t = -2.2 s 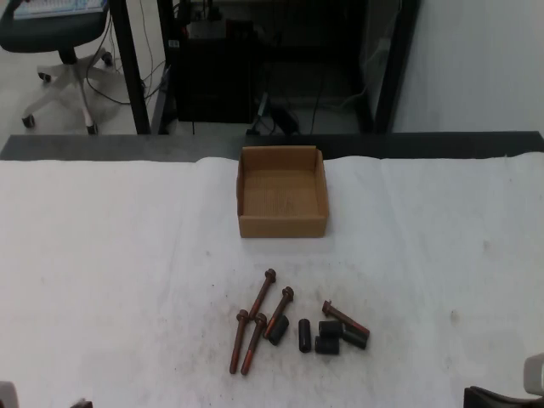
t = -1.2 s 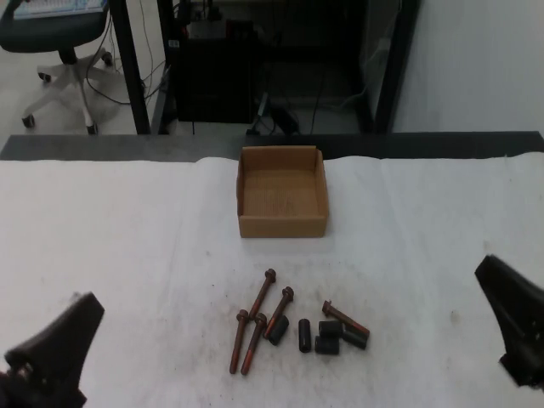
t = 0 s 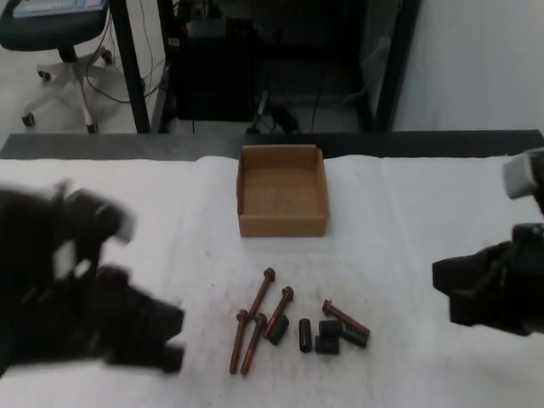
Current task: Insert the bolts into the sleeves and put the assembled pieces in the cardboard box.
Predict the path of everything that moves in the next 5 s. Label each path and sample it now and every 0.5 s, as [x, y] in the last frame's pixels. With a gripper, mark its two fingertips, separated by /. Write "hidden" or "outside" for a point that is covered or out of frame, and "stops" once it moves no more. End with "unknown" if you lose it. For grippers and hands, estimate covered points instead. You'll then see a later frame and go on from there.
rusty bolt: [238, 341] [238, 341] [238, 341] [238, 341] [238, 341] [238, 341] [237, 341] [236, 341] [213, 231] [173, 241] [156, 293]
left gripper: [178, 309]/[181, 323] [240, 309]/[253, 313] [221, 330]/[241, 334] [224, 339]/[243, 342] [230, 332]/[249, 337] [230, 344]/[248, 349] [230, 341]/[246, 345] [231, 337]/[244, 342] [208, 223]/[220, 227] [172, 224]/[181, 231] [161, 270]/[166, 281]
right gripper: [434, 282]/[434, 267] [423, 275]/[422, 259] [423, 276]/[422, 260] [423, 276]/[422, 260] [423, 276]/[422, 260] [423, 276]/[422, 260] [424, 277]/[422, 261] [424, 279]/[422, 262] [398, 311]/[394, 294] [349, 311]/[342, 295] [318, 325]/[312, 308]

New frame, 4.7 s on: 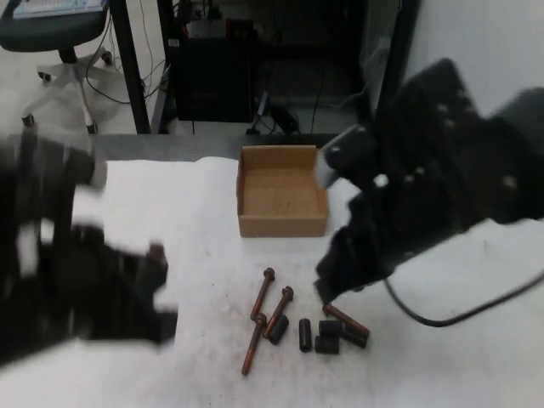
rusty bolt: [153, 284] [157, 299] [152, 296] [146, 293] [146, 293] [146, 295] [146, 298] [146, 302] [145, 311] stops
left gripper: [156, 263]/[162, 272] [165, 275]/[169, 286] [161, 271]/[164, 283] [156, 268]/[160, 280] [156, 268]/[160, 280] [157, 269]/[160, 281] [157, 273]/[160, 285] [157, 276]/[161, 289] [156, 286]/[159, 298] stops
right gripper: [325, 301]/[317, 285] [314, 342]/[309, 323] [322, 353]/[317, 329] [331, 365]/[326, 334] [333, 376]/[329, 344] [332, 378]/[328, 346] [329, 364]/[325, 338] [325, 350]/[322, 330] [335, 357]/[333, 334] stops

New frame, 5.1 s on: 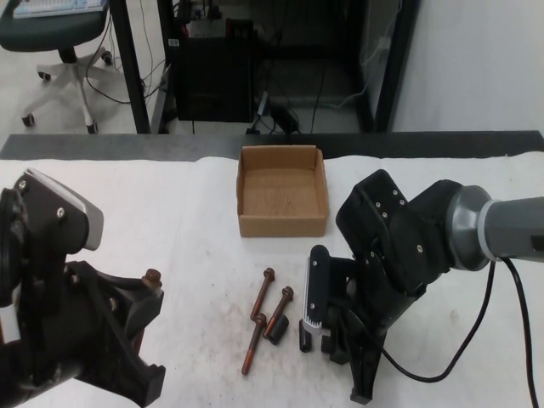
rusty bolt: [144, 314] [144, 314] [144, 314] [182, 173] [256, 138] [264, 125] [276, 139] [294, 121] [296, 127] [301, 150] [304, 176]
black sleeve: [333, 345] [333, 345] [332, 344] [301, 219] [326, 242] [314, 223] [314, 201] [310, 218] [309, 222] stops
left gripper: [156, 288]/[159, 300] [156, 288]/[159, 300] [156, 288]/[159, 300] [186, 150]/[192, 161] [258, 109]/[264, 120] [266, 97]/[271, 110] [280, 116]/[285, 127] [298, 95]/[303, 106] [298, 101]/[304, 113] [304, 122]/[310, 134] [304, 125]/[311, 139]
right gripper: [337, 360]/[335, 336] [334, 359]/[332, 337] [332, 357]/[330, 336] [296, 233]/[296, 217] [320, 257]/[324, 241] [307, 240]/[312, 225] [305, 221]/[311, 205] [303, 236]/[309, 221] [302, 241]/[308, 224] stops

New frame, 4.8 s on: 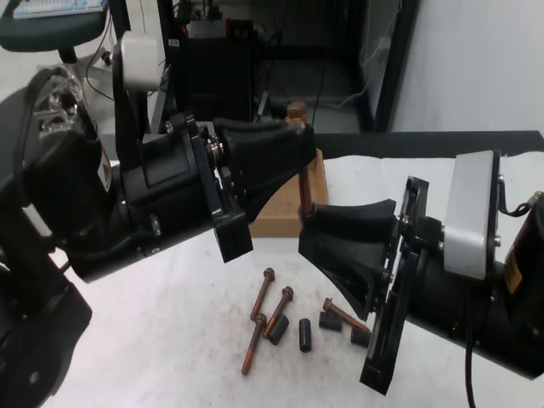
rusty bolt: [303, 163] [307, 196] [312, 229] [321, 240] [310, 182] [284, 177] [280, 188] [284, 192] [289, 196] stops
black sleeve: [309, 223] [309, 229] [310, 235] [317, 225] [306, 173] [281, 172] [277, 184] [282, 188] [287, 191] stops
left gripper: [306, 134]/[311, 146] [301, 112]/[310, 128] [296, 90]/[309, 110] [281, 69]/[298, 91] [233, 185]/[248, 200] [192, 301]/[207, 319] [189, 305]/[205, 324] [211, 272]/[226, 288] [233, 239]/[247, 253] [242, 267]/[260, 275] [249, 287]/[270, 294]
right gripper: [301, 241]/[307, 224] [302, 246]/[307, 230] [302, 251]/[307, 235] [308, 239]/[314, 224] [298, 179]/[307, 171] [275, 176]/[286, 172] [294, 172]/[305, 165] [337, 149]/[347, 136] [379, 126]/[389, 108] [446, 219]/[449, 198] [490, 292]/[487, 271]

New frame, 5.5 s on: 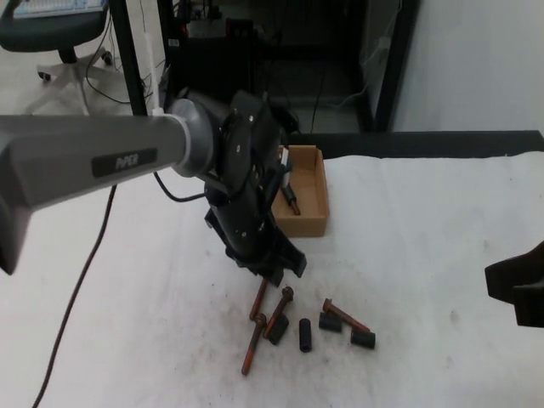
rusty bolt: [261, 293] [261, 293] [261, 293] [257, 290] [257, 266] [202, 192] [159, 205] [152, 274] [153, 273] [150, 272] [149, 272]
left gripper: [254, 272]/[276, 284] [252, 281]/[270, 293] [251, 291]/[270, 302] [250, 290]/[263, 297] [252, 265]/[263, 271] [197, 184]/[209, 190] [157, 191]/[168, 198] [156, 258]/[163, 268] [158, 259]/[165, 269] [155, 259]/[162, 269] [153, 258]/[160, 269]
right gripper: [490, 293]/[487, 271] [490, 293]/[487, 271] [490, 293]/[487, 271] [490, 293]/[487, 271] [486, 324]/[482, 303] [453, 335]/[447, 314] [411, 321]/[404, 303] [370, 312]/[362, 297] [320, 314]/[316, 302] [309, 316]/[322, 311] [302, 322]/[324, 320]

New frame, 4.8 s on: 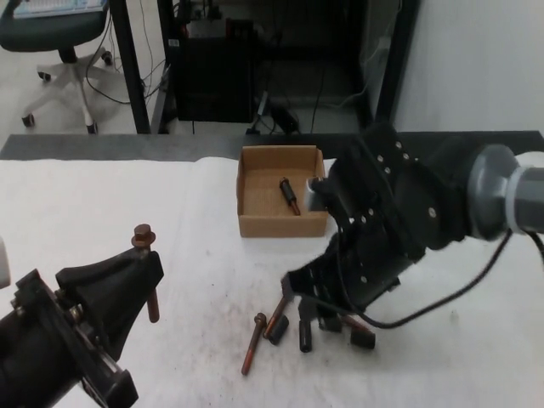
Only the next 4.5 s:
rusty bolt: [149, 272] [149, 272] [149, 272] [149, 271] [148, 265] [126, 166] [184, 119] [236, 92] [260, 141] [264, 152]
black sleeve: [305, 335] [305, 335] [306, 336] [305, 336] [303, 331] [292, 105] [287, 163] [282, 214] [279, 234] [276, 247]
left gripper: [153, 258]/[160, 269] [153, 258]/[160, 269] [153, 258]/[160, 269] [153, 257]/[160, 267] [152, 252]/[159, 262] [122, 143]/[131, 155] [183, 97]/[191, 109] [238, 71]/[245, 84] [264, 129]/[270, 142] [269, 141]/[275, 155]
right gripper: [303, 318]/[326, 316] [302, 328]/[322, 326] [301, 337]/[318, 335] [299, 344]/[315, 342] [297, 339]/[310, 337] [280, 122]/[283, 106] [273, 185]/[278, 169] [267, 239]/[274, 222] [266, 259]/[272, 243] [264, 273]/[270, 257]

